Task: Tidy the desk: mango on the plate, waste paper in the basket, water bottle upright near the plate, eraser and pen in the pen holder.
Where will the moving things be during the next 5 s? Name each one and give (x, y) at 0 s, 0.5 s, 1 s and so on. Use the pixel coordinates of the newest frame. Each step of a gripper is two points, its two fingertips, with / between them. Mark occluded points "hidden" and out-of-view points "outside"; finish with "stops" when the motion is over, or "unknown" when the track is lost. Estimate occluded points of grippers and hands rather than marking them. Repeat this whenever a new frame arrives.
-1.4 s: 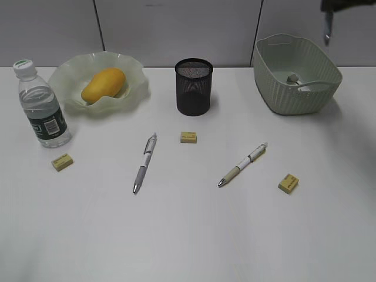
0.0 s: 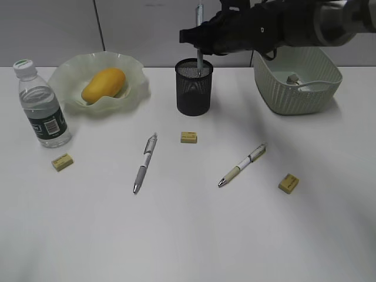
light blue pen: (200, 40) (196, 38) (193, 37) (191, 59) (190, 76) stops
robot's right gripper: (198, 44)/(203, 44) (195, 49)/(200, 49) (192, 31)/(197, 31) (189, 47)/(195, 47) (184, 52)/(203, 52) (212, 63)/(234, 61) (258, 99)/(283, 91) (290, 80)/(318, 70) (362, 178)/outside outside outside

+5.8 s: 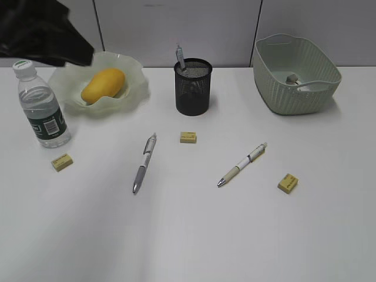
grey and white pen: (145, 163) (145, 163) (145, 163) (145, 163) (145, 163) (140, 163) (143, 147) (176, 59) (189, 38) (190, 54) (191, 71)
robot's left gripper: (65, 57)/(88, 57) (108, 123)/(131, 124) (117, 141)/(141, 144) (124, 141)/(150, 144) (127, 157)/(152, 160) (135, 163)/(143, 164) (139, 158)/(145, 159) (175, 55)/(180, 55) (205, 12)/(210, 12) (192, 37)/(196, 38) (193, 50)/(199, 51)

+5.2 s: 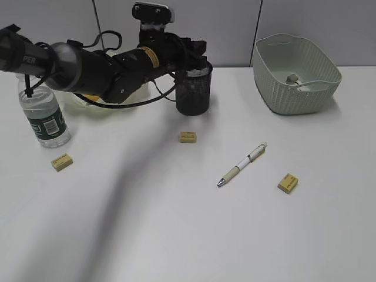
robot's left gripper: (191, 44)/(205, 47) (187, 19)/(208, 23) (139, 58)/(164, 61) (110, 103)/(130, 108) (83, 64)/(105, 67) outside outside outside outside outside outside
robot's right gripper: outside outside outside outside outside outside outside outside (299, 137)/(333, 137) (251, 126)/(279, 132) (242, 151)/(265, 160)

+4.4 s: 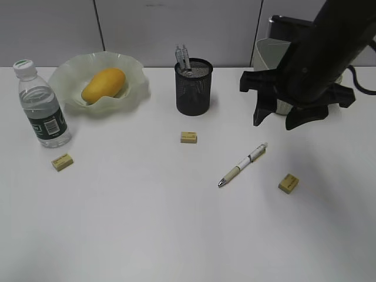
beige and white pen: (243, 164) (243, 164) (243, 164) (243, 164) (242, 153) (226, 79) (207, 29) (194, 22) (192, 45) (186, 58) (194, 80)
robot's right gripper: (258, 120)/(287, 124) (244, 149)/(270, 158) (236, 148)/(256, 157) (238, 161)/(255, 169) (241, 161)/(247, 163) (225, 91)/(232, 92) outside (193, 26)/(198, 26) (191, 46)/(196, 46) (183, 54)/(188, 53) (180, 65)/(199, 62)

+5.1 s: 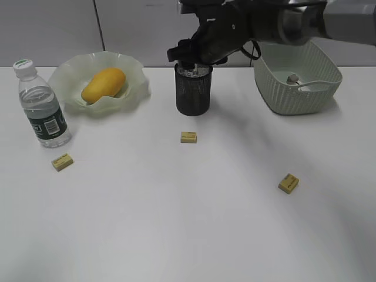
robot's left gripper: outside outside outside outside outside outside outside outside outside outside/(16, 195) (31, 144)/(54, 156)
robot's right gripper: (181, 62)/(201, 59) (211, 48)/(234, 42) (243, 46)/(270, 38) (274, 56)/(305, 48) outside outside outside outside stops

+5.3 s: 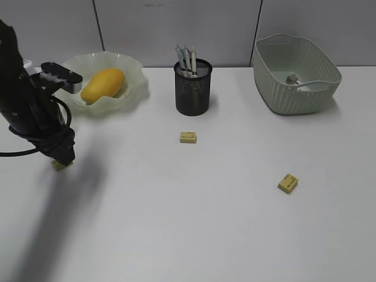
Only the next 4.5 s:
robot's left gripper: (47, 146)/(66, 159) (53, 155)/(68, 168) (55, 159)/(66, 170) (59, 162)/(66, 168) (76, 134)/(84, 138) (143, 42)/(151, 44) (175, 43)/(184, 44) (186, 51)/(195, 51) (186, 61)/(201, 61) (186, 36)/(203, 38)

